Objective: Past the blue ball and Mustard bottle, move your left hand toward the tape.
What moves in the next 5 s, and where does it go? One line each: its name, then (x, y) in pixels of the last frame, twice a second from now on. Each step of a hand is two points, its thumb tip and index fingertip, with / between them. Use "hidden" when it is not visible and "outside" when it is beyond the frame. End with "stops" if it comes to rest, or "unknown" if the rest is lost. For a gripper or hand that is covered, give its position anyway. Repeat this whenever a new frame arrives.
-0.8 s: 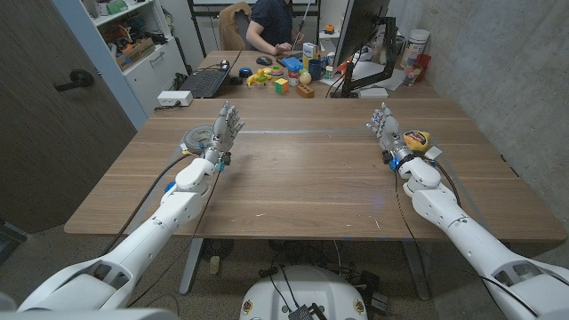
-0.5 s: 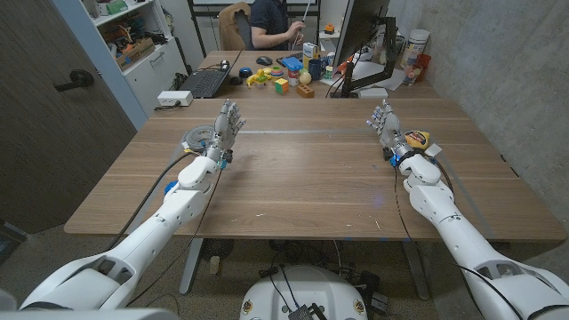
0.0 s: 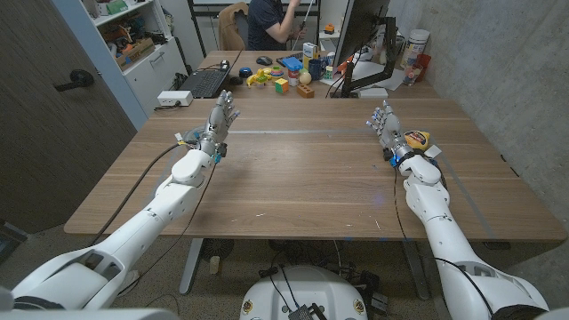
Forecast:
left robot hand: (224, 91)/(230, 92) (217, 80)/(223, 78) (213, 72)/(215, 66) (213, 71)/(207, 61) (214, 85)/(208, 67) (214, 99)/(209, 74) (215, 111)/(209, 80) (219, 115)/(210, 87) (224, 125)/(215, 100) (223, 135)/(216, 112) (220, 140)/(214, 118)
human hand on the left: (298, 0)/(300, 0) (308, 29)/(311, 31) (314, 46)/(317, 49) (313, 45)/(316, 49) (313, 45)/(316, 49) (313, 45)/(316, 49) (313, 45)/(316, 49) (313, 45)/(316, 49) (313, 45)/(316, 49) (308, 48)/(311, 51) (302, 50)/(305, 52)

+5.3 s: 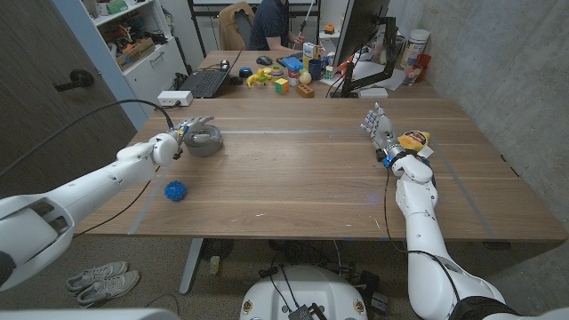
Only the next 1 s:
human hand on the left: (301, 51)/(305, 52) (325, 44)/(331, 45) (330, 28)/(334, 30)

